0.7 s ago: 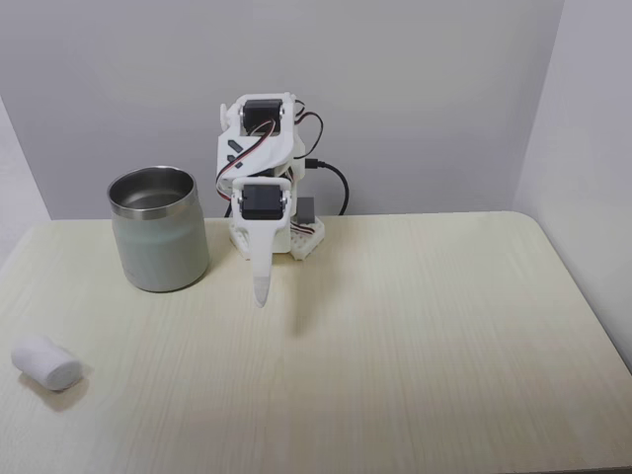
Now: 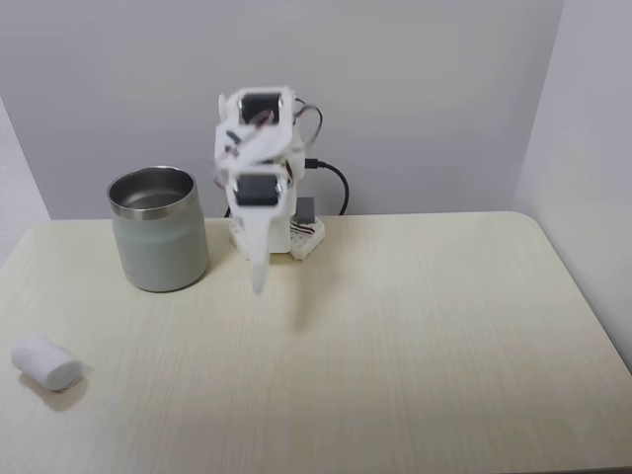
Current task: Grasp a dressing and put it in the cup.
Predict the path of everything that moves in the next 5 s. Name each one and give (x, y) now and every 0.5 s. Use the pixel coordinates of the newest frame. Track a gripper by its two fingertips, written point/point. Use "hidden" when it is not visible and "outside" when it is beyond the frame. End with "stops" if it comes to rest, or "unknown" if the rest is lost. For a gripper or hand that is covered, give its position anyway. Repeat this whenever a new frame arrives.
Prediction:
white gauze roll: (46, 362) (46, 362) (46, 362) (48, 355) (51, 335) (51, 307) (51, 239) (98, 181) (134, 164) (147, 174) hidden
white robot gripper: (258, 293)/(258, 287) (167, 327)/(189, 309) (76, 360)/(121, 330) (26, 372)/(77, 338) (37, 353)/(71, 328) (43, 324)/(62, 305) (40, 255)/(62, 233) (89, 193)/(110, 176) (128, 173)/(141, 160) (142, 184)/(152, 169) (135, 192)/(152, 176)

